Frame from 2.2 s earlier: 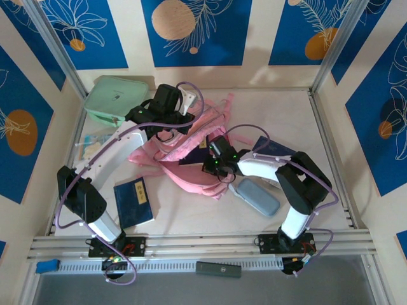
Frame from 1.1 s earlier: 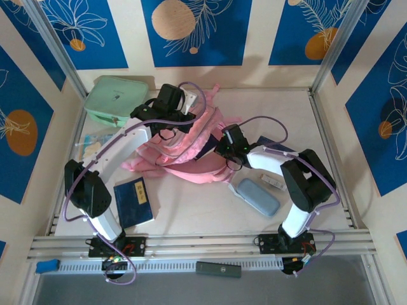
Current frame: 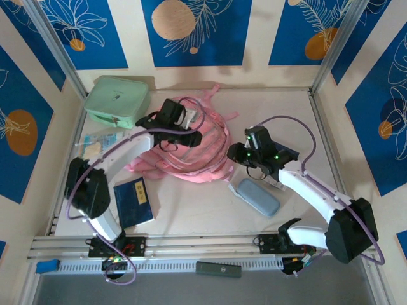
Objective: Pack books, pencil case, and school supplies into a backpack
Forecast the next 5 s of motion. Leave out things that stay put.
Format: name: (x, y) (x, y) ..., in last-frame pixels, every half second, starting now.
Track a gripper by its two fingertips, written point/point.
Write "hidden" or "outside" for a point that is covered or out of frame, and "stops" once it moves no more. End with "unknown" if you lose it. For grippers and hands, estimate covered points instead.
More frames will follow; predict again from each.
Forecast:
left gripper: (200, 137)/(196, 145) (162, 159)/(158, 168) (137, 177)/(132, 190) (135, 186)/(126, 203) (145, 188)/(131, 208) (142, 191)/(128, 211) (142, 197)/(129, 216) (142, 198)/(130, 217) (141, 195)/(130, 213) (139, 190)/(131, 206) (138, 185)/(132, 200)
right gripper: (228, 151)/(231, 159) (191, 175)/(193, 183) (165, 184)/(168, 192) (162, 182)/(164, 190) (162, 179)/(164, 187) (156, 187)/(159, 196) (147, 188)/(153, 198) (144, 188)/(148, 197) (143, 187)/(146, 195) (143, 186)/(146, 192) (143, 185)/(145, 189)

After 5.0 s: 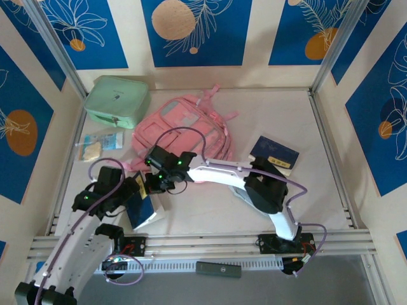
blue book with yellow label: (138, 201) (157, 176) (193, 149) (199, 144) (203, 142) (206, 137) (209, 131) (211, 128) (211, 130) (227, 133) (249, 137)
left gripper: (138, 185)/(132, 200) (136, 159)/(132, 170) (167, 152)/(163, 161) (191, 152)/(185, 158) (193, 152)/(190, 155) (197, 147)/(195, 150) (201, 142)/(199, 144) (203, 139)/(201, 141) (203, 140)/(201, 144) (206, 145)/(202, 151) (211, 150)/(206, 158)
right gripper: (143, 185)/(145, 189) (167, 168)/(169, 172) (205, 146)/(207, 148) (213, 142)/(215, 145) (218, 141)/(220, 144) (218, 141)/(222, 147) (216, 141)/(223, 151) (218, 141)/(225, 152) (222, 141)/(226, 146) (238, 144)/(240, 146) (258, 147)/(259, 150)

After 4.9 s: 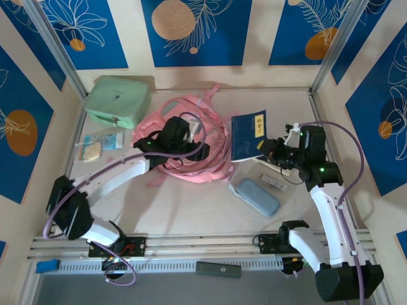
pink backpack: (182, 139) (182, 139) (182, 139) (181, 145) (181, 158) stops
blue book with yellow label: (249, 136) (252, 144) (251, 143) (246, 147) (231, 161) (205, 170) (190, 158) hidden hidden hidden hidden
left gripper: (209, 150)/(204, 158) (219, 149)/(212, 158) (212, 152)/(210, 156) (205, 152)/(203, 155) (188, 147)/(186, 151) (185, 144)/(183, 148) (184, 142)/(182, 146) (190, 145)/(187, 150) (200, 151)/(196, 159) (226, 156)/(223, 166) (248, 151)/(245, 160)
right gripper: (257, 146)/(259, 149) (260, 152)/(262, 155) (259, 151)/(261, 155) (256, 154)/(258, 157) (242, 166)/(243, 169) (216, 171)/(217, 174) (203, 158)/(204, 163) (222, 154)/(226, 162) (255, 151)/(262, 161) (285, 153)/(291, 164) (288, 160)/(297, 179)

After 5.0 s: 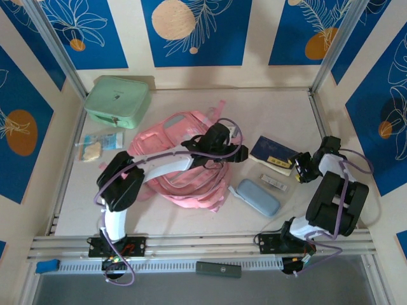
worn navy book with yellow label: (274, 156) (270, 152) (268, 150) (267, 148) (269, 146) (273, 144) (265, 137) (232, 136) (207, 149) (210, 153) (212, 154)
left gripper: (248, 151)/(245, 160) (259, 147)/(255, 156) (260, 149)/(256, 157) (258, 149)/(254, 157) (254, 143)/(250, 152) (248, 135)/(244, 144) (230, 130)/(226, 140) (193, 134)/(190, 144) (175, 141)/(172, 152) (188, 148)/(185, 158) (197, 151)/(194, 158)
right gripper: (288, 160)/(297, 179) (283, 157)/(287, 171) (282, 156)/(286, 170) (278, 153)/(282, 163) (279, 147)/(282, 154) (283, 141)/(286, 146) (276, 131)/(278, 135) (239, 128)/(241, 132) (216, 142)/(217, 146) (230, 151)/(236, 158) (226, 153)/(237, 165)

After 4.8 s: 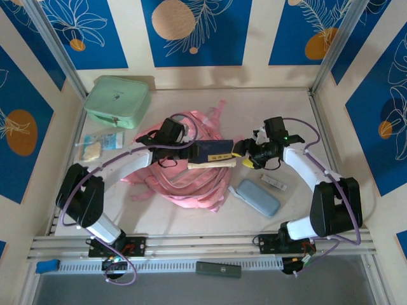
worn navy book with yellow label: (212, 154) (212, 154) (211, 153) (211, 152) (211, 153) (212, 154) (211, 152) (209, 149) (204, 147) (200, 148) (200, 148)
left gripper: (198, 149)/(194, 158) (195, 154)/(194, 158) (194, 155)/(193, 159) (194, 156)/(193, 160) (194, 156)/(193, 160) (195, 156)/(193, 160) (194, 154)/(192, 159) (190, 144)/(187, 152) (194, 138)/(188, 148) (198, 137)/(191, 146) (198, 138)/(194, 143)
right gripper: (231, 153)/(243, 163) (219, 154)/(228, 166) (220, 148)/(227, 161) (221, 146)/(227, 159) (221, 148)/(229, 160) (225, 149)/(235, 161) (224, 149)/(229, 156) (223, 144)/(225, 149) (219, 141)/(220, 145) stops

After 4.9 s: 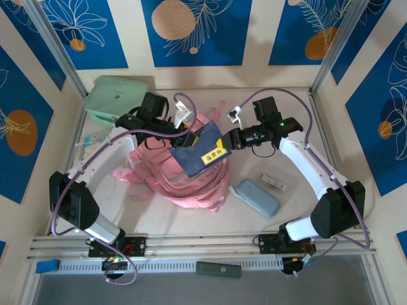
worn navy book with yellow label: (200, 149) (200, 146) (202, 126) (206, 116) (207, 116) (208, 119) (232, 123) (246, 140) (249, 147) (251, 151) (253, 155)
left gripper: (198, 138)/(193, 144) (197, 137)/(195, 140) (193, 119)/(191, 123) (196, 114)/(194, 117) (197, 115)/(195, 118) (197, 117)/(195, 121) (196, 127)/(195, 135) (208, 166)/(202, 176) (207, 167)/(201, 175) (202, 157)/(198, 163) (197, 147)/(195, 151)
right gripper: (216, 142)/(218, 146) (219, 135)/(224, 141) (226, 143)/(237, 155) (216, 132)/(221, 150) (220, 127)/(224, 143) (225, 128)/(228, 136) (246, 130)/(249, 134) (260, 145)/(263, 149) (264, 152)/(266, 155) (265, 155)/(267, 159) (266, 159)/(269, 163)

